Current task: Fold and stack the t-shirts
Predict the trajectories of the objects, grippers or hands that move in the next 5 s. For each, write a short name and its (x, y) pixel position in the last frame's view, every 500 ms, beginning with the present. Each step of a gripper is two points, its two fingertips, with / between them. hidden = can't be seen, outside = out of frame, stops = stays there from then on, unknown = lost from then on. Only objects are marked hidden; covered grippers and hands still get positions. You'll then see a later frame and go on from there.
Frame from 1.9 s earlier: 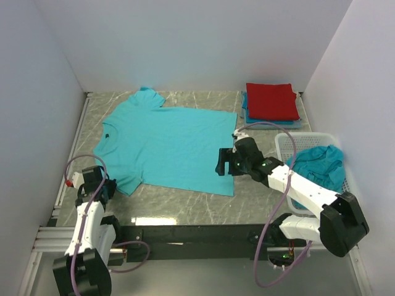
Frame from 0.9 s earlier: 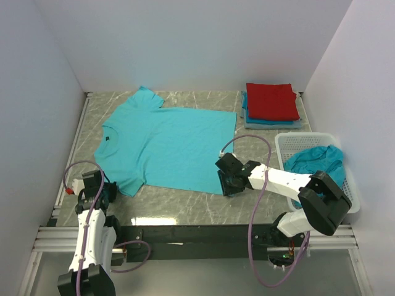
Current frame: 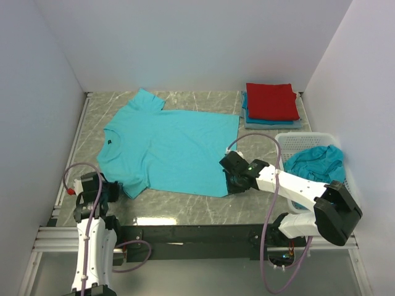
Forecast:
turquoise t-shirt: (168, 147) (169, 145) (169, 140) (169, 136) (168, 133) (168, 133) (168, 133) (168, 135) (171, 150) (173, 158) (173, 158)
robot's left gripper: (121, 184)/(121, 184) (118, 169)/(118, 169) (122, 147)/(122, 147) (127, 134)/(127, 134) (131, 121)/(131, 121) (128, 119)/(140, 106) (124, 141)/(135, 126) (123, 148)/(131, 134) (115, 182)/(123, 164) (131, 173)/(142, 158) (138, 168)/(149, 154)
robot's right gripper: (231, 192)/(231, 192) (230, 177)/(230, 177) (232, 163)/(232, 163) (233, 152)/(233, 152) (234, 146)/(234, 146) (230, 136)/(246, 138) (202, 149)/(217, 148) (206, 158)/(220, 157) (215, 182)/(230, 182) (216, 175)/(231, 174) (219, 172)/(235, 171)

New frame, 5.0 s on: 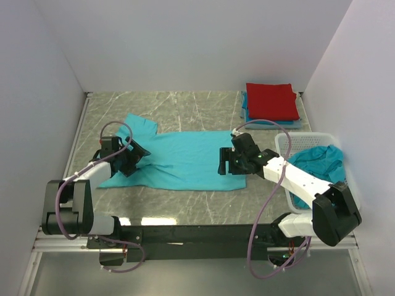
turquoise t-shirt: (173, 158) (176, 154) (177, 154) (176, 154) (173, 160) (170, 166) stops
robot's left gripper: (138, 167)/(149, 153) (145, 136)/(156, 122) (139, 153)/(152, 140) (123, 165)/(133, 150) (106, 180)/(113, 162) (97, 190)/(104, 170) (99, 141)/(106, 123) (127, 101)/(139, 90) (128, 118)/(143, 110) (129, 122)/(136, 120) (132, 122)/(132, 122)
robot's right gripper: (219, 171)/(235, 171) (221, 169)/(238, 169) (220, 170)/(236, 170) (216, 178)/(231, 179) (219, 183)/(235, 184) (224, 189)/(240, 190) (230, 151)/(248, 155) (234, 142)/(252, 147) (234, 145)/(252, 149) (233, 147)/(251, 151) (234, 149)/(252, 154)

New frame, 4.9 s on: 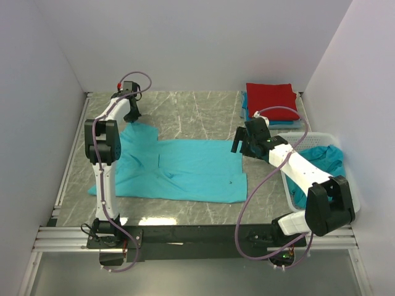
turquoise t-shirt: (169, 166) (169, 166) (169, 166) (169, 166) (169, 166) (169, 166) (169, 167) (169, 171) (169, 175) stops
robot's left gripper: (132, 122)/(133, 122) (133, 124)/(133, 124) (132, 118)/(132, 118) (133, 120)/(133, 120) (133, 121)/(133, 121) (133, 120)/(133, 120) (131, 120)/(131, 120) (124, 137)/(124, 137) (113, 145)/(113, 145) (110, 157)/(110, 157) (103, 184)/(112, 164)
robot's right gripper: (234, 149)/(252, 154) (233, 135)/(248, 140) (234, 138)/(245, 141) (235, 138)/(243, 140) (238, 140)/(241, 141) (240, 143)/(240, 143) (238, 141)/(238, 141) (240, 149)/(240, 149) (245, 154)/(245, 154) (245, 159)/(245, 159) (234, 167)/(250, 169)

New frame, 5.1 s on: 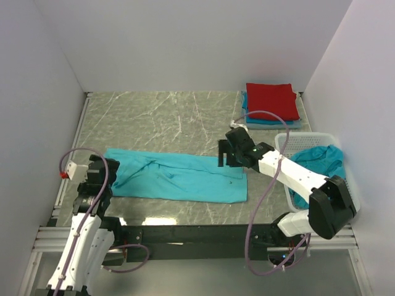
turquoise t-shirt: (169, 176) (169, 176) (169, 176) (169, 176) (169, 176) (169, 176) (169, 176) (169, 176) (169, 176) (171, 171) (175, 163)
robot's left gripper: (104, 180)/(112, 160) (114, 157)/(120, 140) (118, 158)/(124, 142) (119, 159)/(125, 143) (118, 160)/(124, 144) (117, 161)/(123, 144) (116, 161)/(123, 145) (114, 162)/(121, 145) (122, 158)/(130, 142) (127, 171)/(136, 156) (147, 129)/(157, 116)
robot's right gripper: (219, 163)/(236, 162) (146, 154)/(155, 148) (131, 154)/(138, 150) (134, 160)/(138, 158) (134, 161)/(138, 159) (135, 157)/(136, 156) (146, 171)/(146, 171) (150, 175)/(161, 166) (194, 158)/(211, 154) (214, 166)/(231, 165) (198, 189)/(213, 184)

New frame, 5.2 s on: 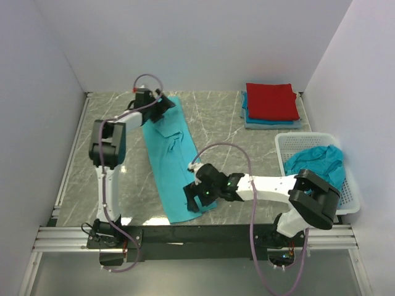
turquoise t-shirt: (176, 160) (181, 154) (181, 153) (181, 153) (181, 153) (181, 153) (181, 153) (181, 152) (180, 145) (180, 135) (180, 131)
robot's left gripper: (163, 116)/(175, 105) (181, 107)/(192, 99) (169, 81)/(182, 73) (160, 165)/(173, 156) (153, 207)/(167, 195) (157, 211)/(162, 205) (160, 208)/(160, 208) (163, 203)/(163, 203) (166, 182)/(166, 182) (165, 152)/(165, 152) (163, 134)/(163, 134)
robot's right gripper: (188, 208)/(202, 199) (183, 215)/(197, 204) (200, 169)/(220, 165) (213, 179)/(231, 179) (198, 202)/(214, 199) (197, 208)/(209, 205) (201, 208)/(207, 207) (203, 205)/(203, 205) (198, 181)/(198, 181) (199, 158)/(199, 158) (197, 141)/(197, 141)

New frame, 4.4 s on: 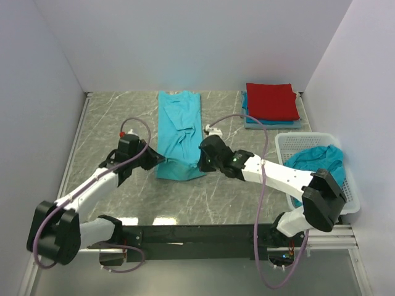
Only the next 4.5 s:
turquoise t-shirt: (180, 136) (180, 131) (180, 130) (180, 129) (180, 129) (180, 129) (180, 130) (180, 130) (181, 136) (185, 155)
robot's left gripper: (165, 158)/(165, 158) (162, 138)/(162, 138) (164, 133)/(164, 133) (163, 133)/(163, 133) (154, 137)/(165, 126) (147, 145)/(160, 134) (152, 166)/(162, 156) (158, 163)/(158, 163) (159, 169)/(159, 169) (159, 193)/(159, 193)
robot's right gripper: (199, 165)/(199, 165) (197, 145)/(197, 145) (198, 137)/(198, 137) (198, 136)/(198, 136) (189, 131)/(204, 131) (197, 142)/(213, 142) (196, 157)/(210, 159) (200, 164)/(203, 165) (204, 171)/(204, 171) (210, 193)/(210, 193)

